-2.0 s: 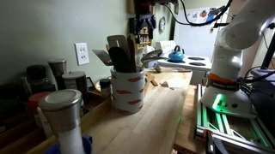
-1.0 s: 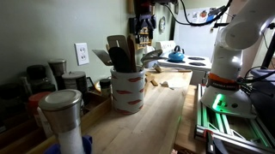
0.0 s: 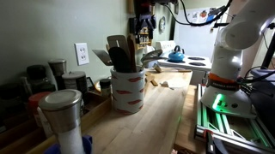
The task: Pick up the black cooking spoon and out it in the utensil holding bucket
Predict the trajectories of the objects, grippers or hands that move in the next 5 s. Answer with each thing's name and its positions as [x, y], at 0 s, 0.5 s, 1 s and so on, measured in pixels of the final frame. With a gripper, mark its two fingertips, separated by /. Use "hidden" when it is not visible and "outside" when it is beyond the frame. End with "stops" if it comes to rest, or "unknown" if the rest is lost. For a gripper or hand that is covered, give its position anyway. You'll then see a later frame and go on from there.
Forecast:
gripper: [150, 39]/[138, 43] [150, 39]/[138, 43] [150, 39]/[138, 43] [150, 39]/[138, 43] [144, 44]/[131, 45] [136, 60]/[123, 58] [136, 70]/[124, 67] [138, 75]/[127, 73] [135, 79]/[130, 77] [133, 78]/[130, 77] [138, 63]/[135, 62]

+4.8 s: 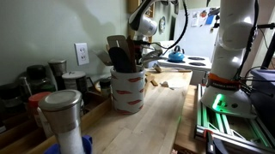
black cooking spoon: hidden hidden [133, 27] [132, 28] [131, 25] [130, 23] [128, 23] [125, 23] [122, 24] [121, 26] [121, 31]
gripper: [135, 71]/[132, 70] [141, 48]/[137, 48] [136, 38]/[132, 37] [136, 40]/[131, 39] [134, 35]/[129, 34] [134, 32]/[129, 32] [129, 29]/[125, 28] [125, 29]/[120, 28] [124, 29]/[120, 29] [123, 34]/[119, 34] [124, 43]/[120, 43]

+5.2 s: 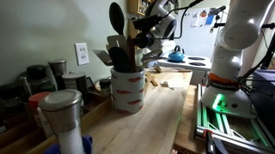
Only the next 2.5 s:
black cooking spoon: [121, 33] [123, 52] [122, 64] stops
gripper: [125, 45]/[121, 46] [128, 44]/[119, 46] [135, 40]/[118, 41] [137, 46]/[122, 44] [139, 51]/[125, 47] [142, 51]/[128, 49]

